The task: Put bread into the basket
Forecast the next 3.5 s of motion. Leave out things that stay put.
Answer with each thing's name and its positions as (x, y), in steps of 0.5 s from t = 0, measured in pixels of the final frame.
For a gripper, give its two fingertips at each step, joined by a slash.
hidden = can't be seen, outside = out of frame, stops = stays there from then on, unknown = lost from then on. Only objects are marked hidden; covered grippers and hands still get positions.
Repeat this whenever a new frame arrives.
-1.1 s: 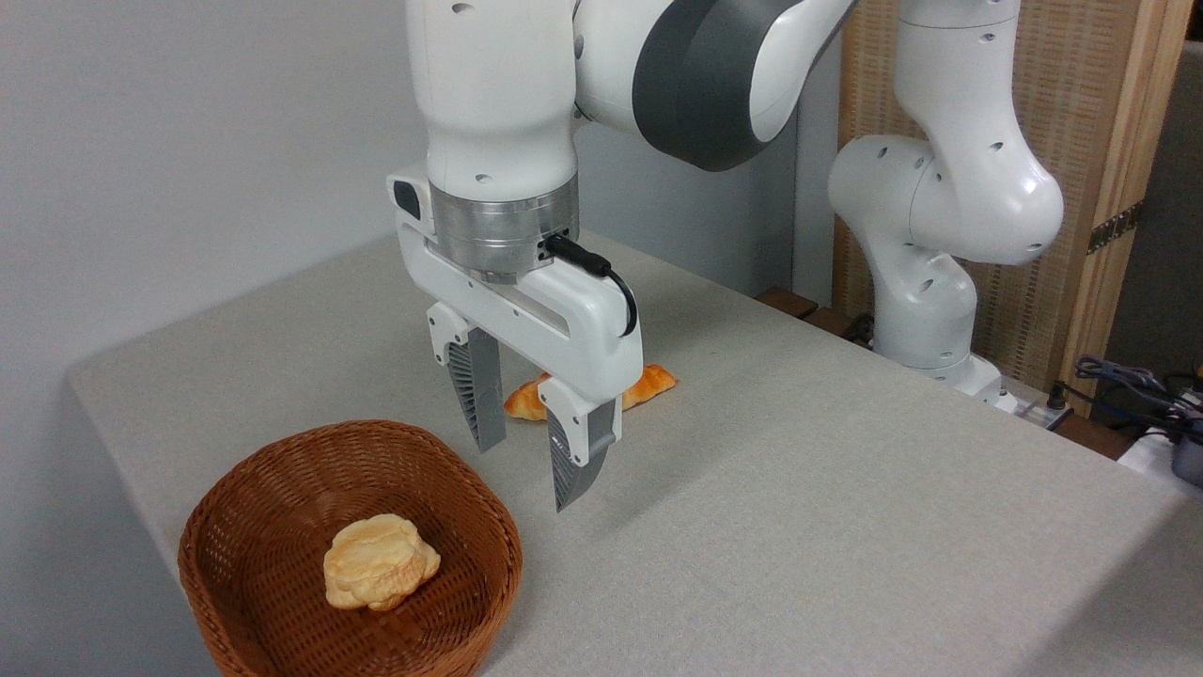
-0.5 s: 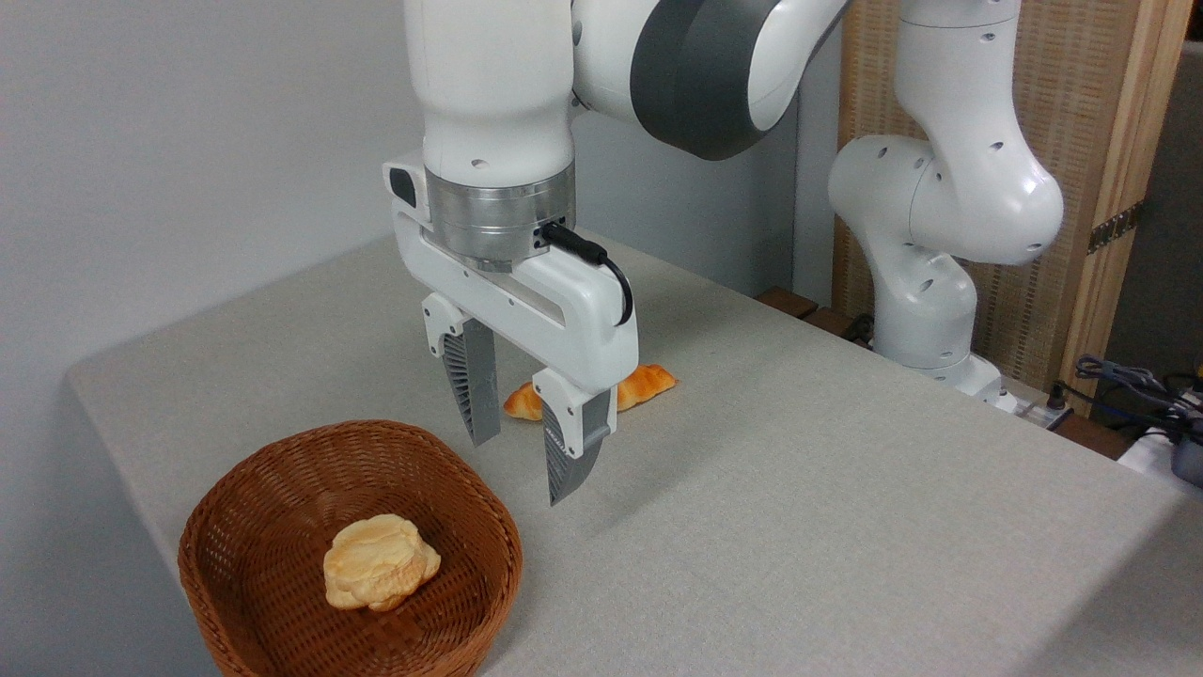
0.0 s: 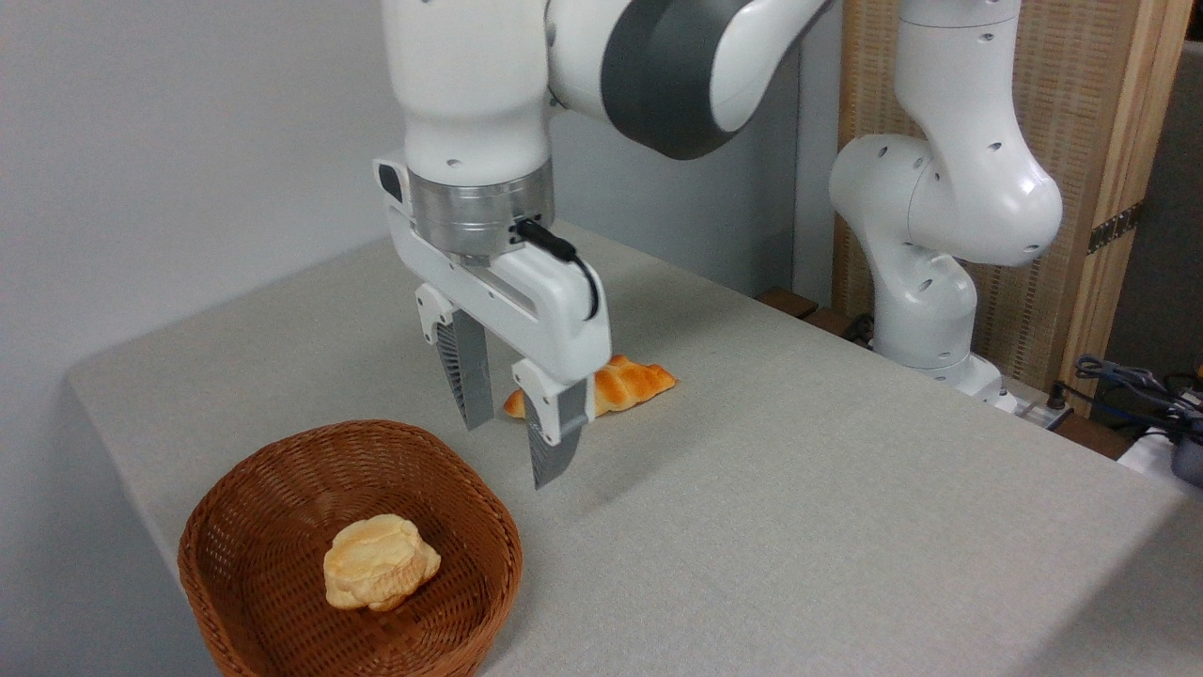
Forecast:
golden croissant: (590, 389) (590, 389) (590, 389) (588, 391) (524, 411) (374, 455) (363, 490) (352, 524)
robot gripper: (538, 487)/(474, 427) (560, 410)/(541, 369) (573, 405)/(564, 365) (574, 413)/(571, 373) (516, 423)/(507, 391) (383, 459)/(355, 429) (438, 471)/(394, 432) (493, 484)/(432, 435)

